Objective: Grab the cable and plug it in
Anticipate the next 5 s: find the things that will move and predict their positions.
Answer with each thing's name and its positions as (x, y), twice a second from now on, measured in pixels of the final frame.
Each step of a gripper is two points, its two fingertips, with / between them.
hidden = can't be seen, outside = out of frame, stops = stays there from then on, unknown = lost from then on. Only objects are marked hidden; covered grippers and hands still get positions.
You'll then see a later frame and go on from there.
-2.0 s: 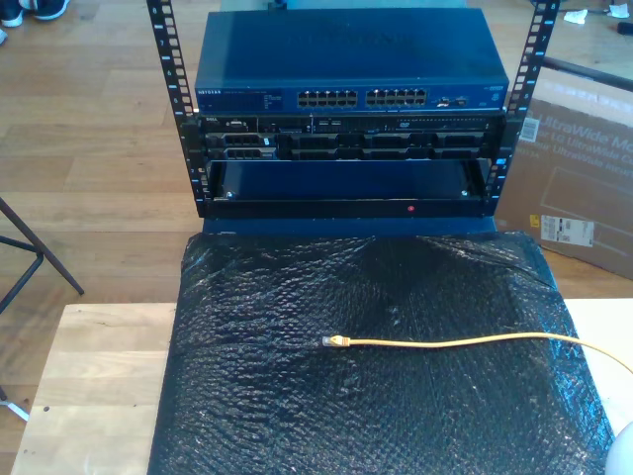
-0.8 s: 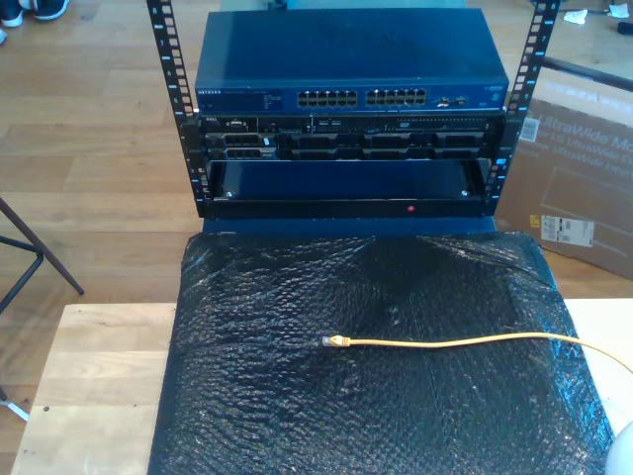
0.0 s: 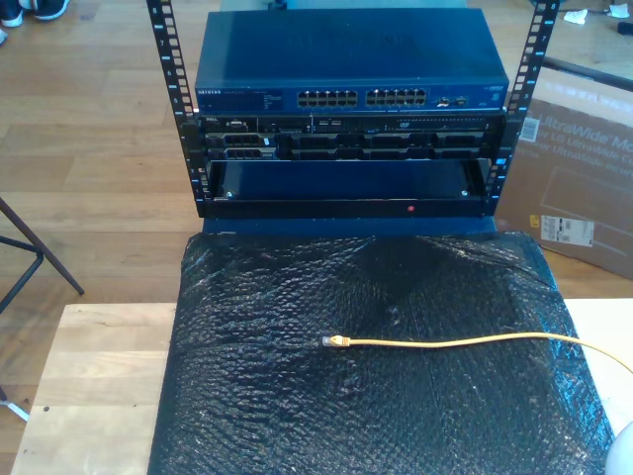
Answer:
robot's left gripper: outside outside outside outside outside (38, 431)/outside (57, 405)/outside (61, 412)/outside (62, 414)/outside stops
robot's right gripper: outside outside outside outside outside outside outside outside outside outside (562, 239)/(554, 182)

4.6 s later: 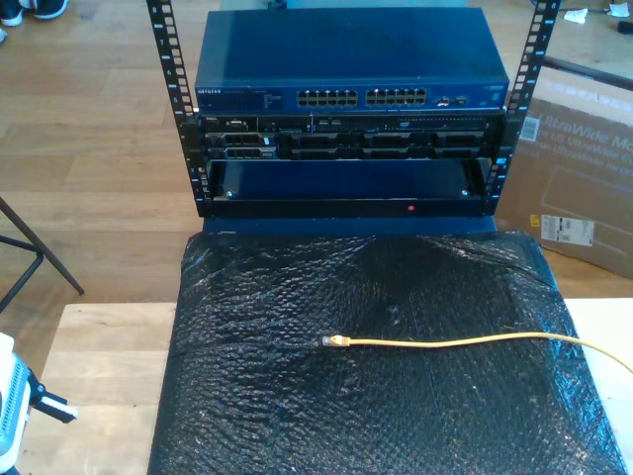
yellow ethernet cable: (477, 340) (477, 340) (477, 340) (477, 340) (477, 340) (477, 340) (477, 340) (479, 337) (485, 328) (491, 320) (504, 322)
robot's left gripper: (64, 417)/outside (65, 418)/outside (67, 421)/outside (67, 421)/outside (68, 422)/outside (68, 422)/outside (68, 422)/outside (68, 422)/outside (68, 422)/outside (82, 424)/outside (186, 369)/(172, 433)
robot's right gripper: outside (540, 246)/(531, 189) (449, 298)/(450, 243) (380, 327)/(388, 275) (353, 358)/(361, 310) (358, 352)/(362, 317) (359, 352)/(362, 324) (360, 341)/(362, 327) (362, 338)/(363, 330) (381, 302)/(380, 294) (407, 286)/(407, 278)

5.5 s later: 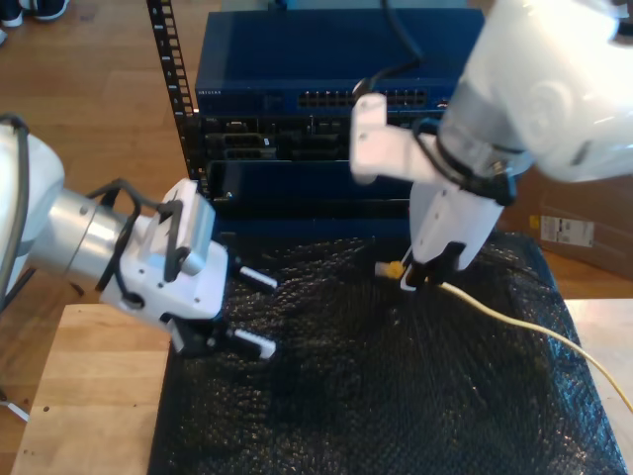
yellow ethernet cable: (514, 323) (510, 325) (506, 334) (516, 341) (513, 346) (514, 342) (506, 341) (500, 341) stops
robot's left gripper: (267, 292)/(261, 348) (322, 249)/(319, 308) (325, 254)/(322, 313) (324, 253)/(322, 312) (334, 236)/(332, 295) (362, 245)/(360, 300) (361, 251)/(361, 301) (361, 254)/(359, 296) (362, 263)/(361, 291) (364, 275)/(364, 283) (359, 276)/(359, 283)
robot's right gripper: (423, 275)/(423, 267) (411, 271)/(411, 262) (411, 284)/(411, 276) (443, 292)/(442, 285) (432, 291)/(430, 284) (435, 282)/(434, 274) (417, 281)/(416, 273) (399, 286)/(397, 278) (401, 285)/(399, 277) (400, 286)/(399, 278) (425, 272)/(417, 228)

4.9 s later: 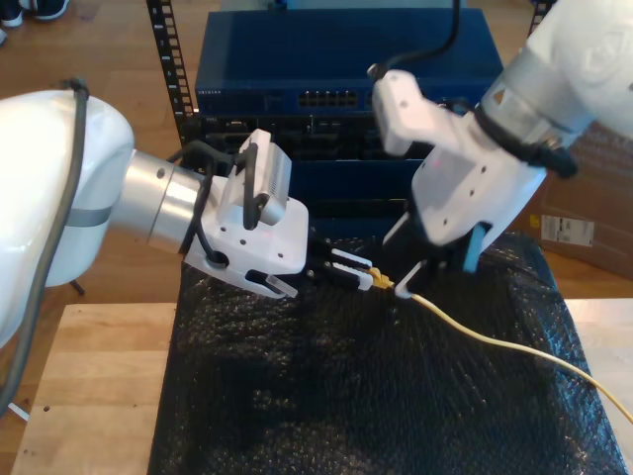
yellow ethernet cable: (497, 341) (489, 342) (483, 342) (485, 323) (473, 305) (465, 302) (461, 301) (460, 297) (464, 293) (466, 291) (468, 289)
robot's left gripper: (359, 274)/(360, 281) (342, 265)/(342, 269) (322, 259)/(321, 262) (299, 231)/(296, 232) (280, 210)/(275, 210) (276, 203)/(269, 203) (271, 197)/(264, 196) stops
robot's right gripper: (415, 278)/(408, 244) (451, 253)/(445, 197) (461, 240)/(452, 166) (390, 232)/(376, 146) (352, 226)/(336, 130) (337, 222)/(323, 126) (307, 223)/(296, 148) (303, 200)/(299, 149) (303, 193)/(300, 154) (302, 188)/(300, 156) (301, 187)/(299, 164)

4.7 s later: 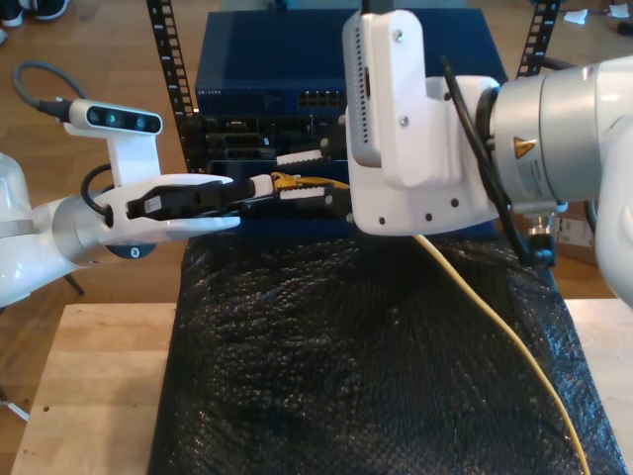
yellow ethernet cable: (467, 291) (468, 288) (468, 288) (494, 276) (543, 256) (565, 256) (567, 260) (558, 268) (555, 274) (554, 279) (548, 278)
robot's left gripper: (269, 196)/(261, 195) (268, 193)/(260, 193) (278, 181)/(217, 180) (255, 156)/(211, 159) (240, 163)/(219, 169) (193, 224)/(189, 244) (102, 283)/(87, 328) outside outside outside outside
robot's right gripper: (301, 186)/(299, 163) (300, 184)/(299, 169) (299, 188)/(298, 176) (350, 199)/(351, 188) (459, 233)/(460, 225) (517, 242)/(518, 234) (533, 244)/(534, 236) (528, 254)/(530, 246) (526, 259)/(527, 251) (524, 267)/(525, 259) (505, 243)/(506, 235)

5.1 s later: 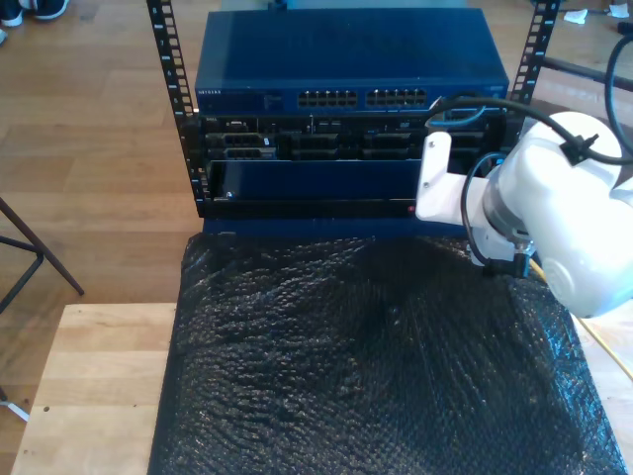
yellow ethernet cable: (546, 278) (540, 289) (539, 269) (544, 272) (554, 283) (554, 289) (548, 290) (538, 287) (535, 281) (534, 270) (539, 267)
robot's right gripper: (499, 242)/(500, 234) (465, 214)/(465, 206) (447, 157)/(447, 149) (450, 149)/(451, 141) (443, 148)/(443, 140) (452, 141)/(451, 134) (445, 152)/(444, 146) (437, 142)/(436, 135) (440, 143)/(439, 137) (433, 126)/(433, 119) (458, 120)/(459, 114)

